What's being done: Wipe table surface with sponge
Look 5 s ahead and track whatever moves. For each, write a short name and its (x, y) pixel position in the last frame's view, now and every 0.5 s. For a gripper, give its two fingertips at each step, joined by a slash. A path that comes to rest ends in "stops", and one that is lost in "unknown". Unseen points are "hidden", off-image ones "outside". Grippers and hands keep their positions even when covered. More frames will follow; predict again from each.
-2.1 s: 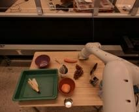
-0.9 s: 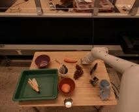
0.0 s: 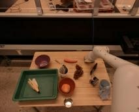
small sponge: (86, 59) (82, 58) (80, 59) (85, 61) (85, 61) (82, 59) (80, 58) (81, 58) (83, 57) (85, 57) (80, 57)
robot's right gripper: (84, 59)/(85, 58) (80, 58)/(80, 57) (79, 59)/(79, 58) (84, 62)/(84, 61) (87, 59)/(87, 59) (84, 58)/(84, 57) (78, 58)/(78, 57) (81, 60)/(81, 59) (86, 60)/(86, 59) (85, 56)/(85, 56) (79, 57)/(79, 56)

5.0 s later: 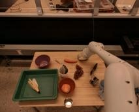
small sponge: (80, 57) (84, 62) (88, 60) (87, 58) (81, 56) (82, 61) (87, 62) (86, 60) (83, 58) (81, 58) (86, 61)
robot's right gripper: (79, 57)/(79, 56) (83, 62)/(83, 61) (87, 60)/(87, 59) (85, 58)/(85, 57) (80, 56)/(79, 55) (81, 61)/(81, 60) (86, 62)/(86, 61) (86, 59)/(86, 58) (81, 58)/(81, 57) (80, 58)/(80, 58) (85, 61)/(85, 60)

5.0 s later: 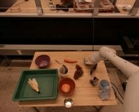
small sponge: (86, 61) (88, 58) (84, 56) (81, 56) (83, 59) (87, 60) (88, 59) (84, 57) (82, 57) (83, 59) (88, 60)
robot's right gripper: (85, 61)/(85, 60) (87, 58)/(87, 57) (83, 56)/(83, 56) (80, 56)/(80, 55) (82, 60)/(82, 59) (86, 60)/(86, 60) (88, 59)/(88, 59) (82, 57)/(82, 56) (80, 57)/(80, 57) (82, 59)/(82, 59) (86, 60)/(86, 59)

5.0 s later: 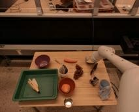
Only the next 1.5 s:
small sponge: (88, 60) (88, 57) (83, 55) (81, 57)
robot's right gripper: (86, 60)/(86, 59) (87, 57)/(87, 57) (82, 55)/(82, 55) (79, 57)/(79, 56)

